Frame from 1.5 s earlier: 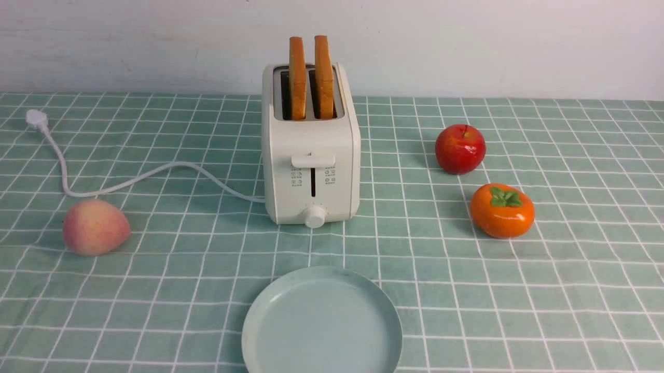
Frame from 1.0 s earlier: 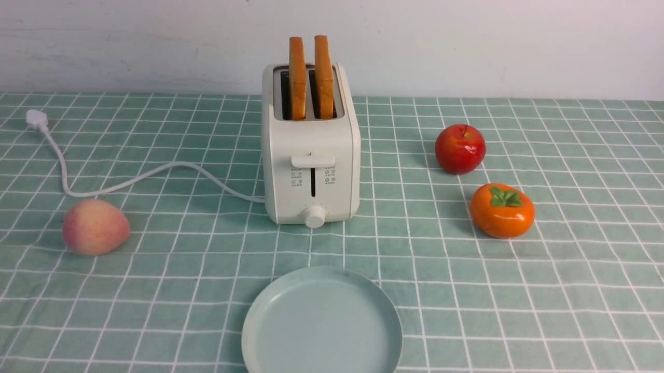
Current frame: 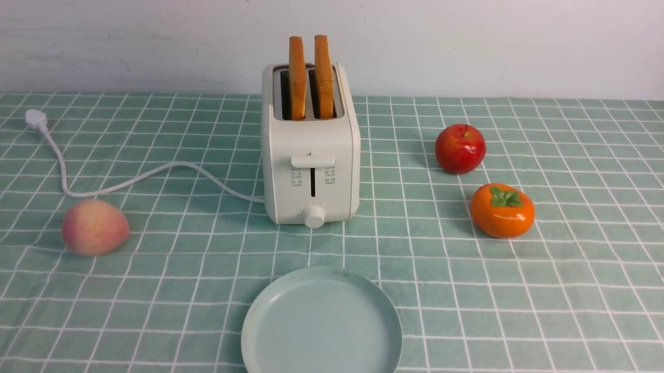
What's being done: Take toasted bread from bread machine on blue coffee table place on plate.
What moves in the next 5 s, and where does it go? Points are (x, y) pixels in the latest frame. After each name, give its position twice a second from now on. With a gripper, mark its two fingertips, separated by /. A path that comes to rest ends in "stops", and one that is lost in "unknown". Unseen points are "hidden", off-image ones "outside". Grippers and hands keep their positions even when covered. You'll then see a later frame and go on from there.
toasted bread slice: (298, 87) (298, 87) (298, 87) (298, 87) (298, 87) (299, 78) (305, 66) (311, 196) (330, 302) (320, 317) (320, 317)
robot's left gripper: outside outside (141, 207)/(141, 207) (256, 106)/(256, 106) (267, 87)/(305, 78) (292, 97)/(308, 95) (280, 5)/(289, 4) (282, 198)/(291, 197) (306, 292)/(320, 286) (234, 313)/(268, 308) (184, 288)/(184, 288)
robot's right gripper: outside outside outside outside (624, 370)/(625, 370) outside outside outside outside (642, 277)/(647, 277) (527, 72)/(532, 72)

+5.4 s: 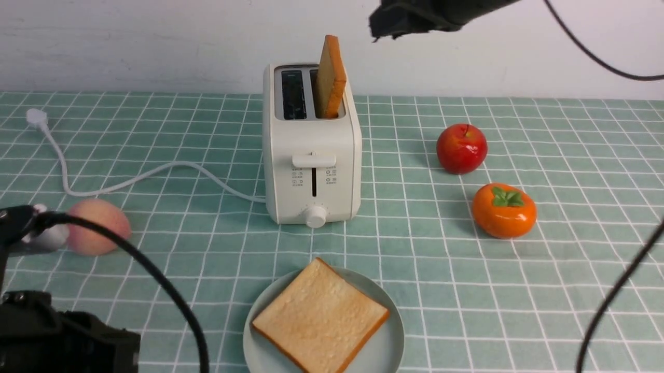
toasted bread slice: (330, 84) (335, 69) (339, 55) (330, 150) (322, 245) (320, 304) (329, 307) (338, 311) (343, 313) stops
robot's left gripper: (134, 348)/(134, 348) outside outside outside outside outside outside outside outside outside outside
robot's right gripper: (371, 29)/(389, 28) (325, 78)/(360, 74) (355, 46)/(361, 44) outside (367, 248)/(372, 247) (341, 276)/(349, 277) (382, 228)/(404, 219) (601, 57)/(607, 55) outside outside outside

